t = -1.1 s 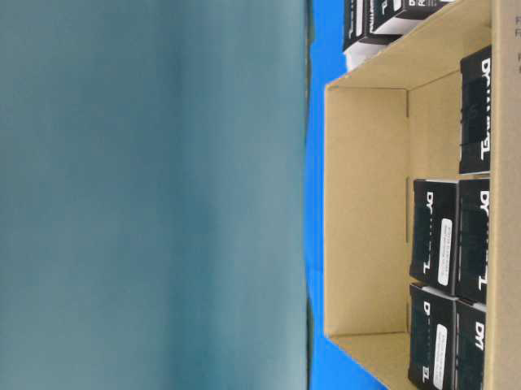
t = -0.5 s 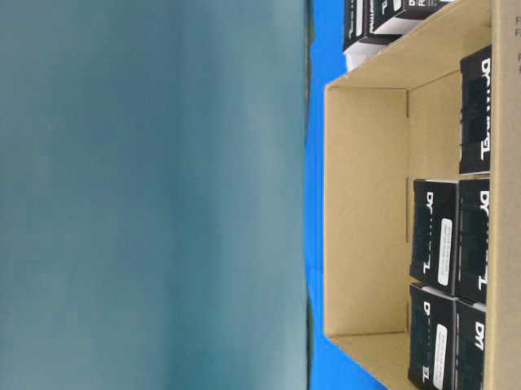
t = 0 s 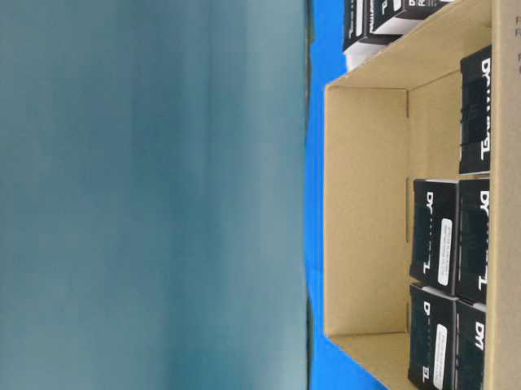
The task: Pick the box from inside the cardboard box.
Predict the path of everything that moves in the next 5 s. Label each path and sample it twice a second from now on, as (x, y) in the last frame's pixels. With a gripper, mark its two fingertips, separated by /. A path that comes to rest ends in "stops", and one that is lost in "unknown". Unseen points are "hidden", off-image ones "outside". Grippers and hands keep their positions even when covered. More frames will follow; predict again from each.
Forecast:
small black Dynamixel box: (436, 236) (436, 236) (436, 236) (436, 236) (436, 236) (436, 236) (434, 236) (425, 235) (419, 232) stops
black robot gripper: outside (286, 97)/(282, 97) (306, 170)/(303, 169) (345, 199)/(341, 198) (386, 212)/(382, 211) (428, 224)/(423, 223) (458, 234)/(453, 232) (445, 232)/(441, 231) (440, 227)/(428, 225) (470, 232)/(426, 227) (487, 240)/(431, 233)

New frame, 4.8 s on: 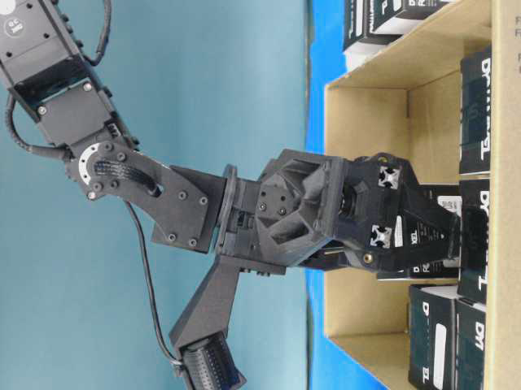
small black Dynamixel box: (419, 232) (422, 232) (346, 155) (268, 79) (205, 16) hidden hidden hidden hidden hidden hidden

